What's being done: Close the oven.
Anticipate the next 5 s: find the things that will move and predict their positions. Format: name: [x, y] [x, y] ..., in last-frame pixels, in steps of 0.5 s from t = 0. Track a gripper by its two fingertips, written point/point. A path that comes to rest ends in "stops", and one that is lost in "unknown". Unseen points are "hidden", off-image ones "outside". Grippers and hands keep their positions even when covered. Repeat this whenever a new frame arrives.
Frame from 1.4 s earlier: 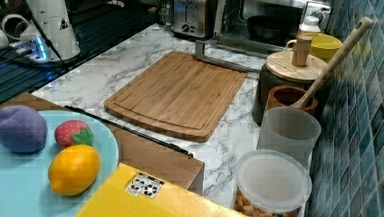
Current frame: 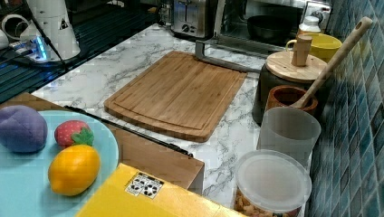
toaster oven glass door: [241, 53] [241, 53] [241, 53] [241, 53] [241, 53] [241, 53] [241, 53] [241, 53] [244, 46] [248, 37] [253, 29]
robot gripper: outside outside outside [228, 64]/[232, 64] [229, 61]/[234, 62] [231, 58]/[236, 60] [231, 56]/[236, 58] [229, 56]/[235, 58] [233, 46]/[238, 48] [238, 36]/[242, 37] outside

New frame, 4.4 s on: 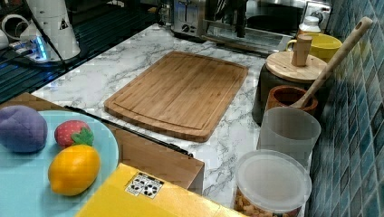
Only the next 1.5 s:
toaster oven glass door: [247, 38] [252, 30] [256, 24] [259, 21]

